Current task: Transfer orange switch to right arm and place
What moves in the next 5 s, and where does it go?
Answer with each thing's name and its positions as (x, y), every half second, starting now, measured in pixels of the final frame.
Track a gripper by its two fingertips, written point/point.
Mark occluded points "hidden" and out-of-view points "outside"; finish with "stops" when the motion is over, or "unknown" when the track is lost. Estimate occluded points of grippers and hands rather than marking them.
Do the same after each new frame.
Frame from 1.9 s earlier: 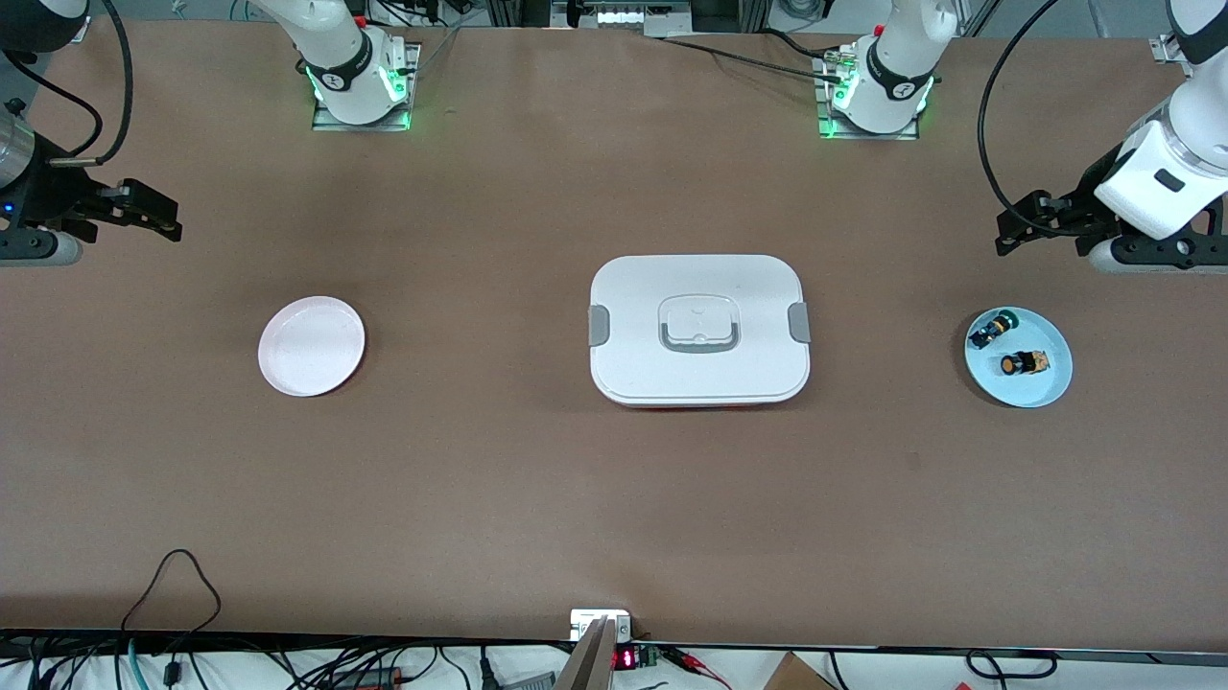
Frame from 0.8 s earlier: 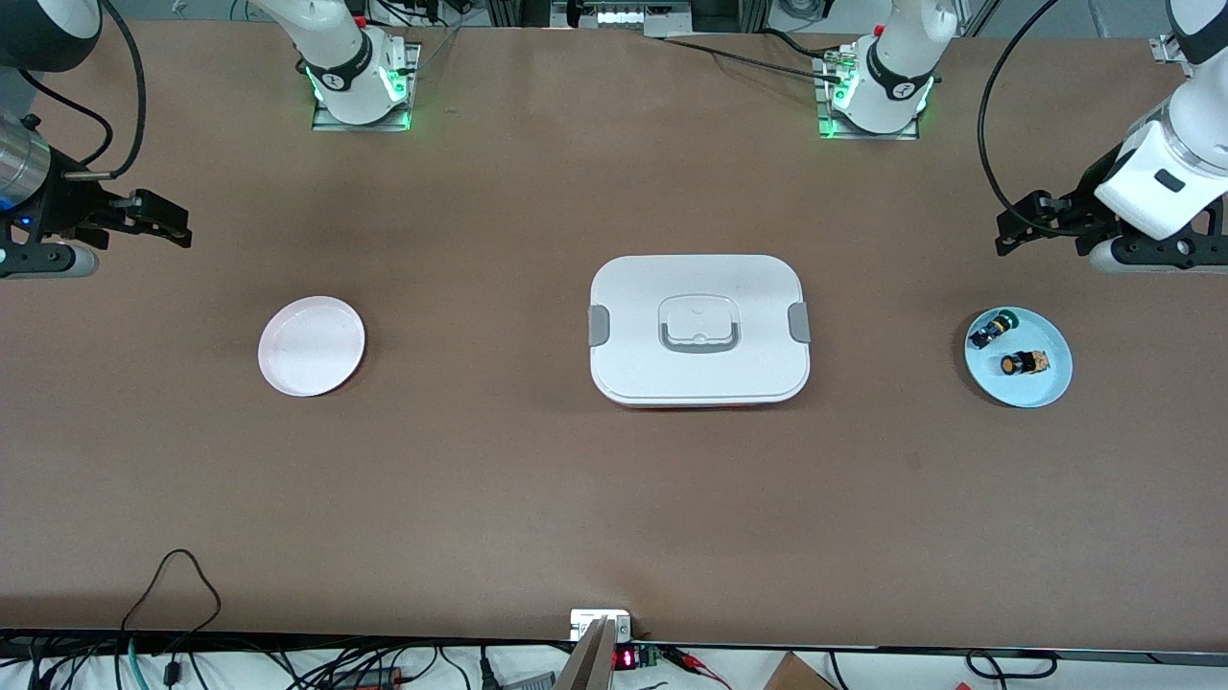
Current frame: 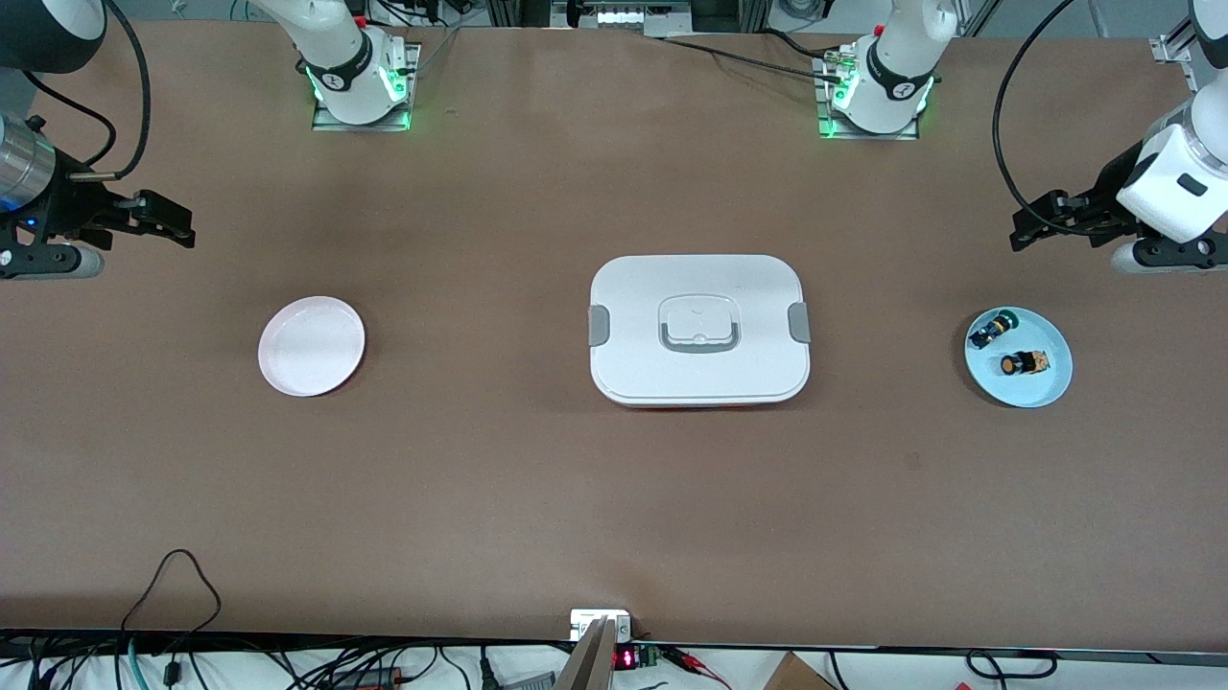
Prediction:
robot's left gripper: (1014, 244)/(1087, 241) (1025, 251)/(1094, 244) (1029, 293)/(1092, 282) (1065, 338)/(1122, 330) (1047, 358)/(1100, 354) (1019, 372)/(1068, 368) (1009, 364)/(1056, 360) (1002, 363)/(1048, 358) (1002, 367)/(1049, 365) (1000, 362)/(1035, 361) (1010, 362)/(1047, 363)
robot's right gripper: (109, 239)/(186, 239) (106, 239)/(182, 239) (105, 239)/(181, 238) (156, 230)/(231, 232) (139, 206)/(215, 205) (147, 228)/(224, 224) (148, 247)/(226, 242) (116, 251)/(192, 251) (137, 272)/(211, 270) (197, 309)/(266, 304) (152, 261)/(227, 264)

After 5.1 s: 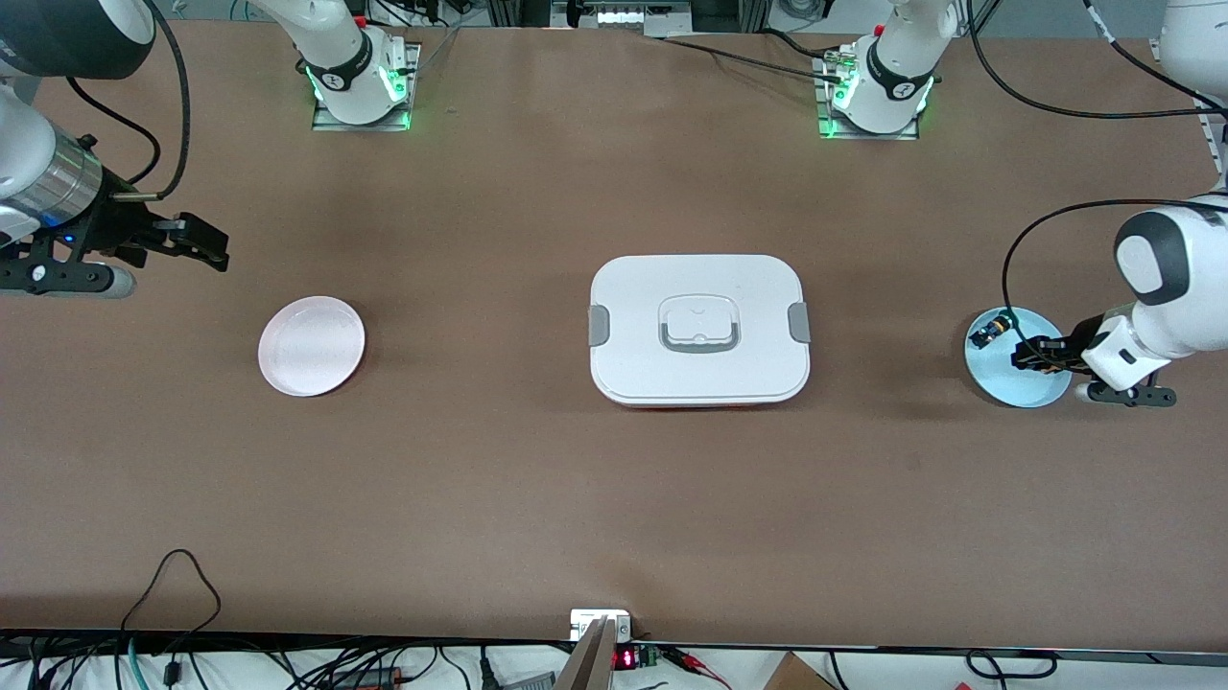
orange and black switch: (1030, 358) (990, 350) (921, 335) (822, 299) (723, 264) (636, 257) (616, 255) stops
robot's left gripper: (1015, 361)/(1053, 365) (978, 348)/(1007, 361) (912, 324)/(920, 354) (820, 269)/(811, 314) (714, 230)/(700, 283) (623, 227)/(616, 282) (609, 225)/(603, 281) stops
robot's right gripper: (141, 258)/(218, 263) (112, 259)/(190, 264) (126, 258)/(202, 258) (226, 247)/(282, 239) (312, 240)/(349, 228) (387, 240)/(401, 233) (434, 250)/(432, 259) (523, 253)/(524, 268) (573, 253)/(574, 274) (592, 248)/(592, 270) (604, 236)/(606, 257)

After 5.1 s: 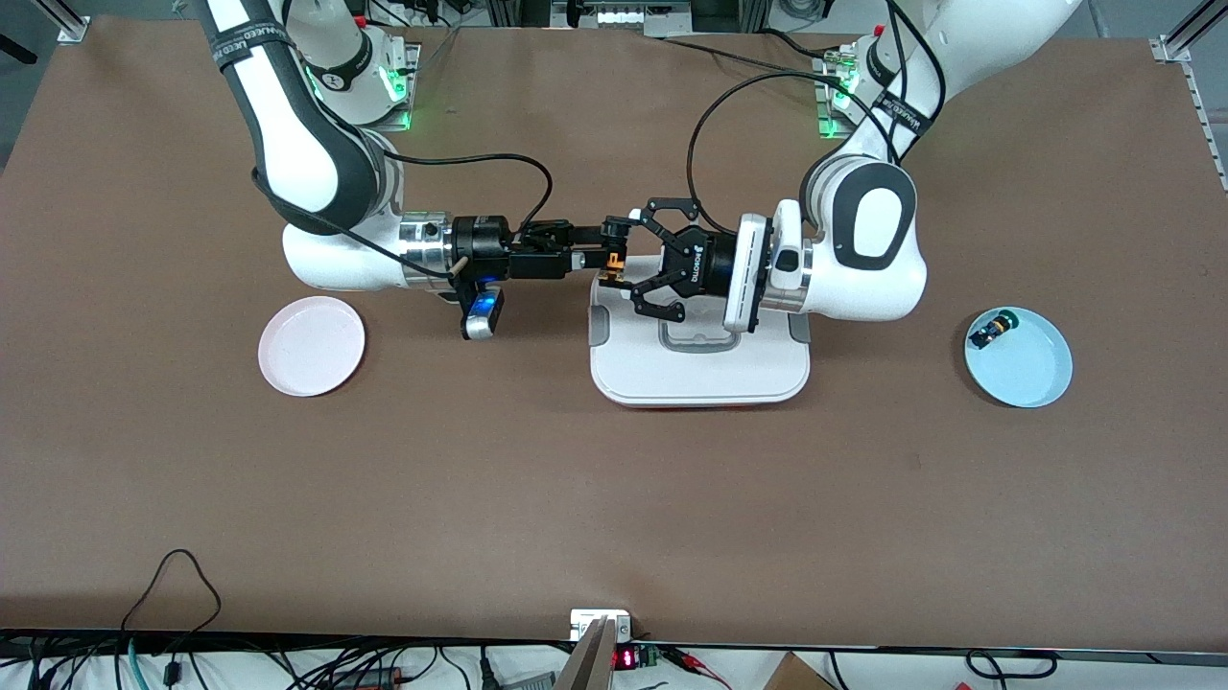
orange and black switch: (614, 253) (614, 253) (614, 253) (614, 253) (614, 253) (607, 256) (583, 261) (506, 265) (392, 272) (334, 276) hidden
robot's left gripper: (606, 223)/(600, 278) (606, 223)/(600, 278) (606, 223)/(600, 278) (606, 223)/(600, 278) (606, 223)/(600, 278) (613, 214)/(605, 288) (620, 211)/(611, 285) (651, 199)/(651, 266) (700, 192)/(722, 251) (808, 224)/(860, 265) (911, 258)/(983, 279)
robot's right gripper: (607, 235)/(610, 255) (609, 239)/(612, 261) (619, 241)/(622, 263) (626, 246)/(628, 262) (628, 250)/(630, 260) (629, 250)/(631, 260) (601, 264)/(602, 271) (516, 268)/(522, 270) (396, 276)/(411, 268) (312, 292)/(332, 274) (262, 330)/(278, 306)

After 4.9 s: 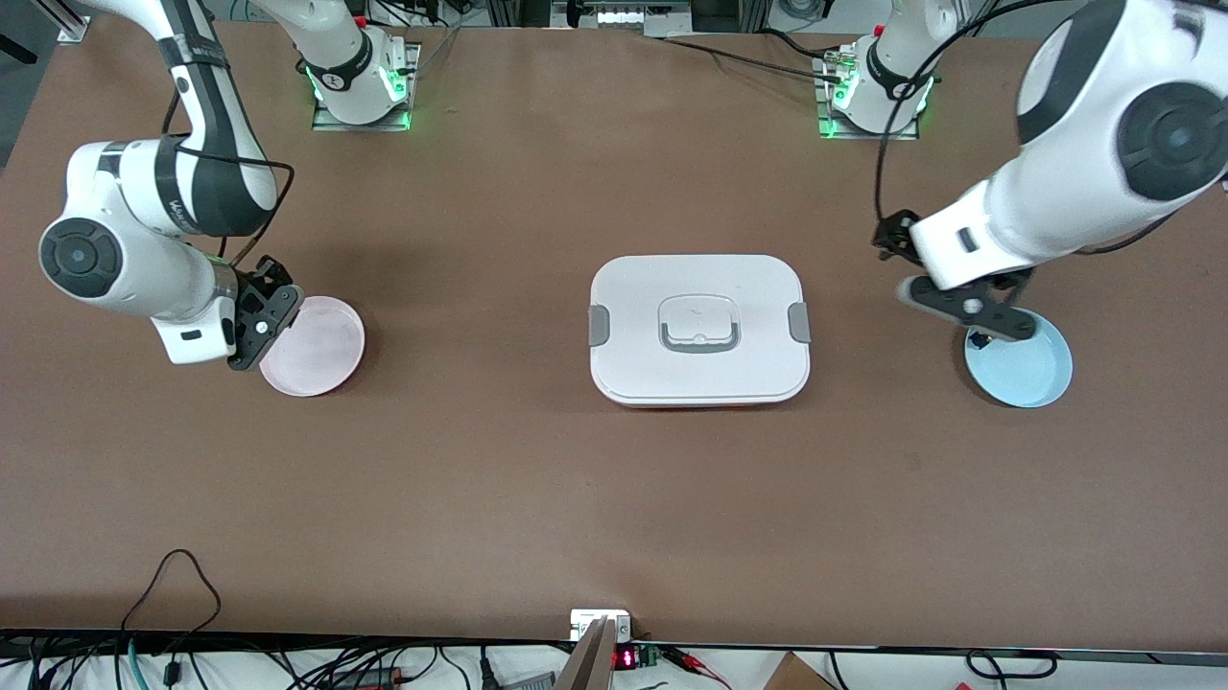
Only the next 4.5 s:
robot's left gripper: (881, 252)/(950, 277) (999, 253)/(1076, 258) (1001, 250)/(1077, 253) (998, 249)/(1073, 252) stops
robot's right gripper: (265, 321)/(283, 298) (274, 348)/(285, 324) (299, 349)/(307, 327) (303, 352)/(312, 327) (272, 366)/(305, 324) (252, 331)/(300, 297) (228, 279)/(292, 267) (121, 261)/(202, 255) (126, 266)/(203, 266) (109, 235)/(187, 237)

